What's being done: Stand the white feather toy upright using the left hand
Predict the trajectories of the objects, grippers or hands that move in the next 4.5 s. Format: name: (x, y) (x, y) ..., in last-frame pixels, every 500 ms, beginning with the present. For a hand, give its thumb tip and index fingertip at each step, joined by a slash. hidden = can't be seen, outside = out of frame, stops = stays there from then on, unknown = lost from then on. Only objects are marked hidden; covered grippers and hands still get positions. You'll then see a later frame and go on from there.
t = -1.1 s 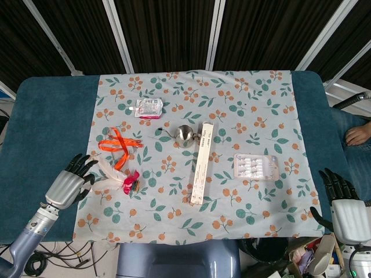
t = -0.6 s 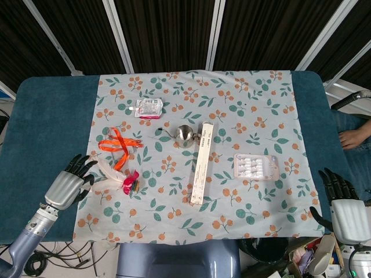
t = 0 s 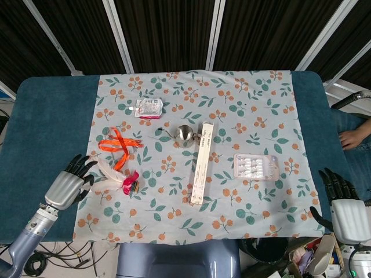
white feather shuttlecock toy: (118, 178) (121, 178) (130, 178) (145, 184) (155, 190) (153, 180) (151, 170) stops
left robot hand: (89, 190)/(92, 184) (97, 187)/(99, 181) (115, 185)/(118, 179) (137, 187)/(142, 183) (149, 189)/(155, 185) (153, 180)/(158, 176) (154, 175)/(165, 164) (137, 171)/(156, 148) (89, 172)/(98, 137) (54, 185)/(49, 144)

